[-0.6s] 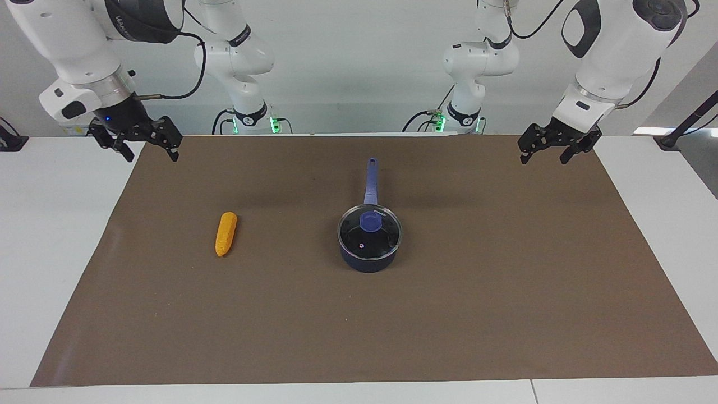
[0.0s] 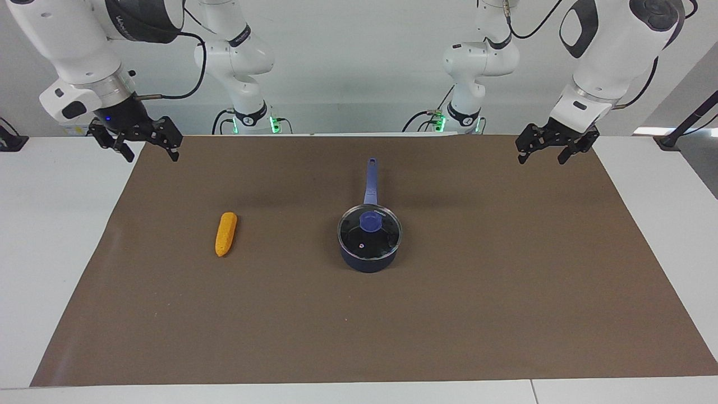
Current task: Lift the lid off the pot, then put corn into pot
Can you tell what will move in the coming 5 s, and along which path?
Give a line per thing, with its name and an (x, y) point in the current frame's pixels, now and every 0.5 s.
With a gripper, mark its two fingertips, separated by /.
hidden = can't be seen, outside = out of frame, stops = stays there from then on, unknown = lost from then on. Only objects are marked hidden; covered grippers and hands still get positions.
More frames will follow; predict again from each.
yellow corn cob: (227, 233) (227, 233) (227, 233) (227, 233) (227, 233) (226, 234) (224, 231) (217, 221) (227, 199) (241, 184) (254, 184)
robot's left gripper: (524, 161)/(561, 161) (506, 164)/(543, 167) (424, 184)/(460, 189) (367, 208)/(402, 212) (355, 218)/(389, 218) (351, 222)/(384, 222) (351, 227)/(384, 226) (350, 226)/(383, 226) (355, 226)/(382, 225) (358, 226)/(380, 226) (366, 219)/(388, 218)
robot's right gripper: (133, 159)/(174, 158) (136, 160)/(178, 159) (178, 205)/(216, 202) (202, 237)/(235, 234) (207, 239)/(238, 236) (212, 240)/(237, 238) (218, 239)/(231, 238) (210, 225)/(225, 223) (218, 204)/(235, 202) (239, 189)/(256, 187) (247, 189)/(264, 187)

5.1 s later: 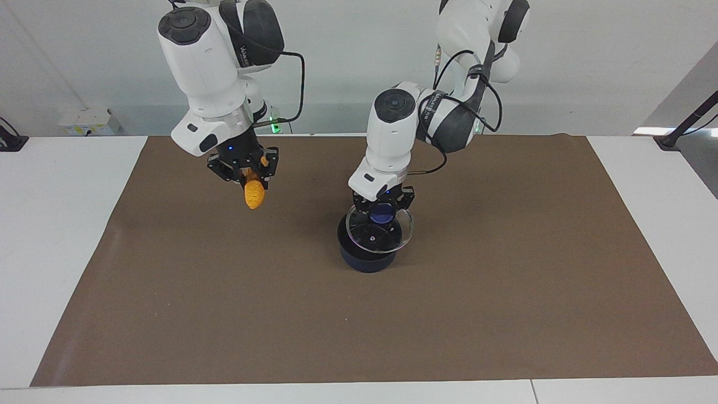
yellow corn cob: (256, 184) (314, 200) (369, 216) (370, 236) stops
glass lid with blue knob: (379, 224) (446, 230) (511, 236) (543, 245) (537, 246) (529, 242) stops
robot's left gripper: (370, 218)/(392, 217) (432, 219)/(455, 218) (507, 231)/(530, 231) (538, 239)/(560, 240) (530, 240)/(550, 241) (523, 238)/(542, 239) (521, 238)/(541, 240) (521, 234)/(552, 237) (538, 212)/(574, 213) (539, 170)/(576, 171) (517, 166)/(553, 165)
robot's right gripper: (247, 189)/(264, 187) (296, 195)/(312, 193) (363, 220)/(377, 218) (363, 240)/(376, 239) (355, 235)/(385, 232) (282, 196)/(321, 197) (182, 152)/(223, 154) (152, 138)/(193, 140) (145, 131)/(185, 133) (154, 134)/(194, 134) (152, 133)/(192, 134)

